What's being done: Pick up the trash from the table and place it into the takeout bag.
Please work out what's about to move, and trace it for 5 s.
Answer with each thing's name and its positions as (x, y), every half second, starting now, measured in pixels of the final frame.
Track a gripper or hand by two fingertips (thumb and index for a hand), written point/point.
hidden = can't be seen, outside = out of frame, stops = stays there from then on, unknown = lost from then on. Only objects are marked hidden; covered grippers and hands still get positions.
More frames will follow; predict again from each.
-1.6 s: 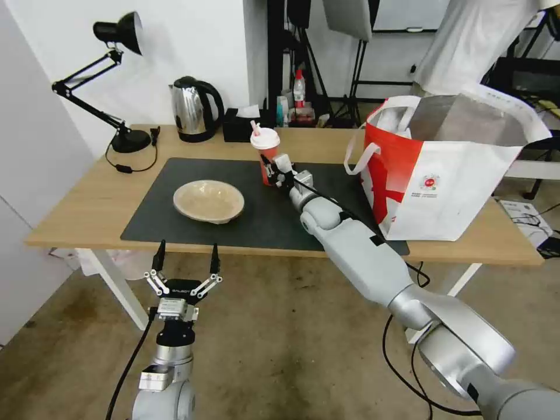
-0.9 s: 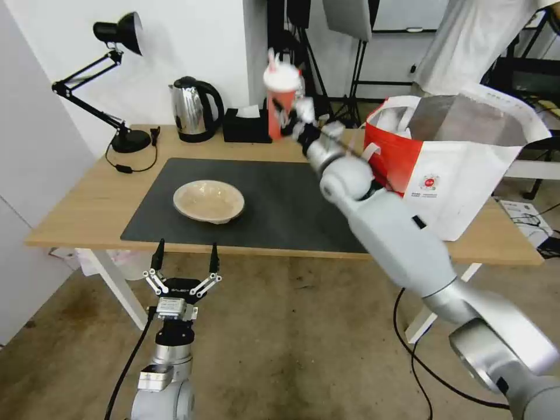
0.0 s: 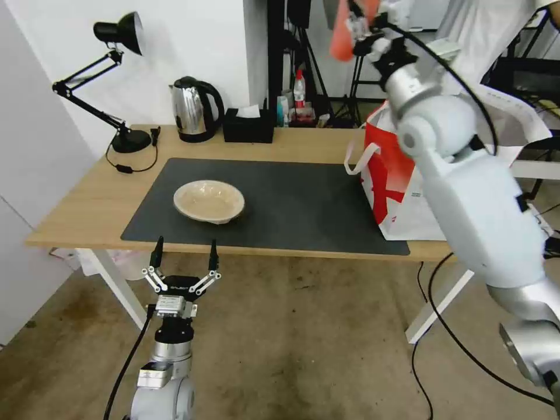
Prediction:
red paper cup with white lid and straw: (358, 9) (425, 26) (472, 45) (473, 66) (458, 78) (452, 96) (450, 108) hidden hidden hidden hidden
robot's right gripper: outside (438, 7)/(435, 7) (461, 42)/(459, 43) (465, 67)/(463, 68) (450, 75)/(448, 75) (452, 82)/(433, 85) (480, 88)/(432, 101) (488, 100)/(438, 116) (484, 83)/(432, 100) (505, 45)/(439, 65) (474, 116)/(411, 127)

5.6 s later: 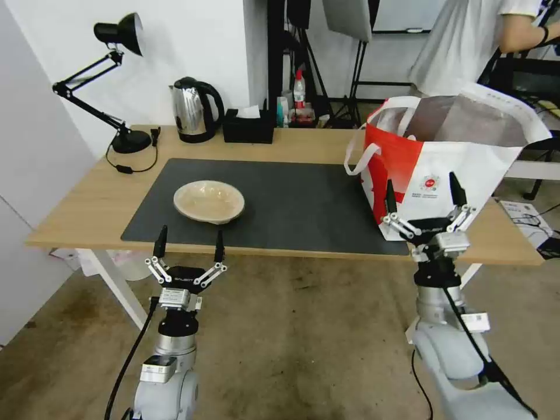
robot's left gripper: (168, 227)/(219, 232) (167, 226)/(219, 231) (168, 226)/(219, 231) (171, 221)/(222, 228) (171, 188)/(219, 200) (198, 177)/(239, 200) (211, 180)/(244, 208) (216, 187)/(245, 217) (218, 192)/(244, 222) (218, 196)/(243, 225) (211, 198)/(236, 226)
robot's right gripper: (450, 171)/(390, 179) (434, 195)/(378, 202) (434, 195)/(377, 202) (435, 194)/(378, 201) (434, 194)/(377, 202) (427, 195)/(371, 205) stops

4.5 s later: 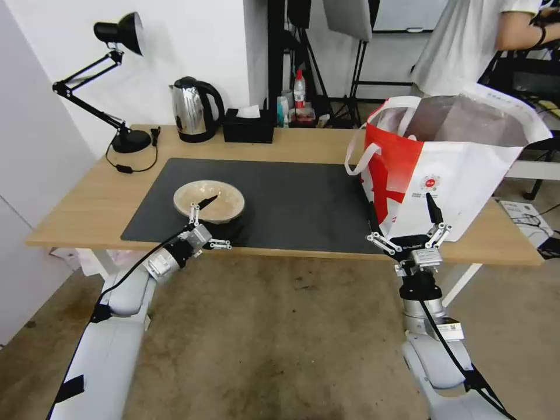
beige shallow bowl: (208, 201) (208, 201) (208, 201) (209, 200) (208, 196) (199, 193) (198, 190) (197, 170) (203, 139) (236, 110) (291, 90)
robot's left gripper: (218, 196)/(243, 225) (211, 198)/(236, 226) (206, 200)/(231, 227) (205, 193)/(229, 220) (210, 195)/(229, 215) (217, 200)/(224, 206) (219, 202)/(219, 202) (219, 186)/(219, 186) (220, 145)/(220, 145) (259, 117)/(259, 118) (311, 101)/(311, 101)
robot's right gripper: (426, 195)/(371, 203) (424, 194)/(370, 203) (425, 196)/(371, 205) (425, 197)/(371, 205) (425, 196)/(371, 204) (426, 194)/(372, 202) (428, 193)/(374, 202) (433, 194)/(378, 202) (442, 199)/(384, 207) (448, 200)/(388, 207) (455, 209)/(394, 216)

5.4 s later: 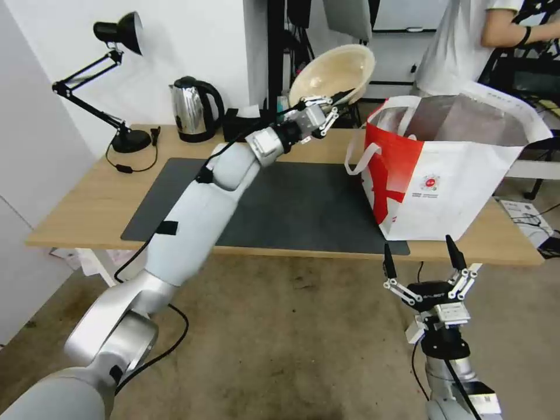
beige shallow bowl: (332, 77) (363, 74) (382, 82) (423, 87) (417, 90) (415, 100) (428, 128) (442, 144) hidden hidden hidden
robot's left gripper: (352, 93)/(352, 93) (383, 89)/(384, 90) (402, 98)/(402, 98) (444, 106)/(444, 106) (439, 107)/(439, 107) (433, 110)/(433, 111) (440, 116)/(448, 141) (442, 118)/(455, 165) (445, 108)/(460, 156) (419, 58)/(446, 104) (326, 5)/(369, 37)
robot's right gripper: (445, 235)/(386, 244) (436, 261)/(381, 270) (447, 248)/(387, 257) (452, 245)/(390, 253) (443, 242)/(383, 252) (444, 241)/(383, 250) (446, 239)/(384, 248) (448, 237)/(386, 245) (449, 234)/(387, 243) (447, 232)/(386, 242) (447, 223)/(386, 235)

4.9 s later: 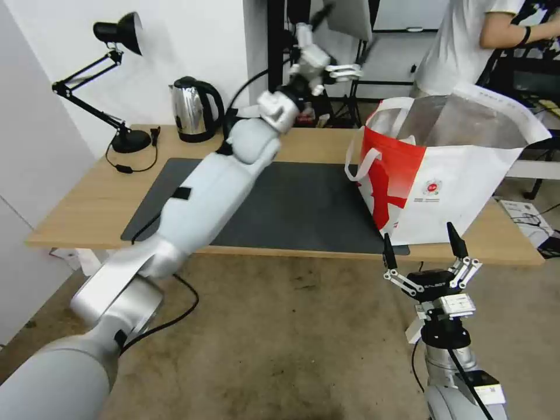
bystander's hand: outside outside outside outside outside outside (549, 63)/(553, 70) (541, 91)/(550, 98) outside outside (543, 108)/(556, 118)
robot's left gripper: (343, 7)/(384, 42) (256, 5)/(306, 30) (164, 86)/(218, 100) (127, 172)/(186, 180) (139, 217)/(198, 221) (146, 227)/(205, 231) stops

